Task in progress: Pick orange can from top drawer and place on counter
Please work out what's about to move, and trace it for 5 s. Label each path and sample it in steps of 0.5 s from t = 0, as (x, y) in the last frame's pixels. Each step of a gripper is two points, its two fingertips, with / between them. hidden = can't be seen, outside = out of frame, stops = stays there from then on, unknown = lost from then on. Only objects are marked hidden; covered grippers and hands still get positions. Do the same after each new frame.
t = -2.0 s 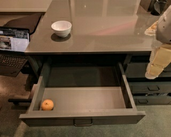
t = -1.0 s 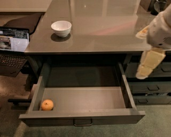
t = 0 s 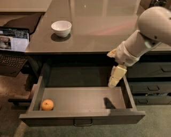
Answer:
robot gripper: (107, 55)/(111, 86) (98, 64)/(104, 94) (87, 71)/(92, 102) (78, 74)/(80, 106) (73, 76)/(75, 108) (71, 76)/(72, 107) (69, 76)/(69, 107) (63, 82)/(64, 102) (58, 89)/(58, 97) (56, 89)/(56, 103) (54, 88)/(55, 109)

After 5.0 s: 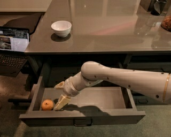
orange fruit: (48, 105) (48, 105) (48, 105) (47, 105) (47, 105) (47, 104) (47, 103) (48, 95) (48, 87) (47, 78) (43, 64)
robot gripper: (54, 88)/(55, 109) (48, 91)/(49, 109) (45, 92)/(46, 108) (45, 93)/(45, 109) (46, 93)/(46, 110) (46, 95)/(46, 109) (45, 97)/(46, 108) (46, 89)/(47, 100) (46, 80)/(47, 93) (45, 71)/(46, 83) (41, 57)/(42, 70)

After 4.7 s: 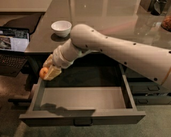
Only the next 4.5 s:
orange fruit: (46, 73) (41, 60) (44, 52) (50, 47) (55, 43) (60, 43) (62, 42) (63, 42) (64, 41) (64, 41)
robot gripper: (43, 66)/(45, 79) (39, 53)/(41, 66) (42, 45)/(43, 58) (48, 41)/(48, 53) (54, 37)/(53, 47) (60, 37)/(58, 47) (62, 37)/(60, 46) (63, 37)/(61, 46) (63, 36)/(61, 45) (64, 36)/(62, 44)

